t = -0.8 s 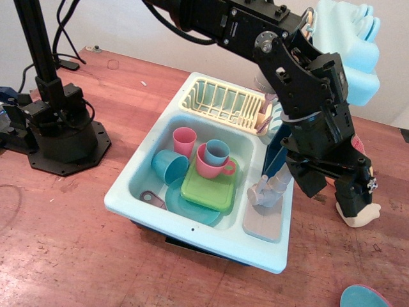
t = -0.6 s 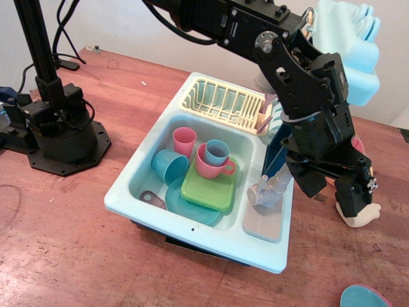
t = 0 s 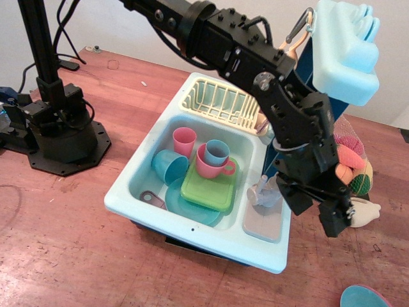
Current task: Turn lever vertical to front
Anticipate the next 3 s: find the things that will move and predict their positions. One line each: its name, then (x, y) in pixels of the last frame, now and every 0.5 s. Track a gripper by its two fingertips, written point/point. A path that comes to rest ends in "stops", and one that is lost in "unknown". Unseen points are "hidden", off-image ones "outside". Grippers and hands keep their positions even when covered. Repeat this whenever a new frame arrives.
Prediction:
gray faucet lever: (258, 189) (256, 188) (254, 187) (254, 187) (251, 186) stops
black robot gripper: (298, 213)/(332, 235) (278, 203)/(307, 223) (254, 187)/(278, 200) (265, 204)/(291, 223) (234, 172)/(256, 185) (210, 159)/(230, 169) (199, 159)/(218, 168)

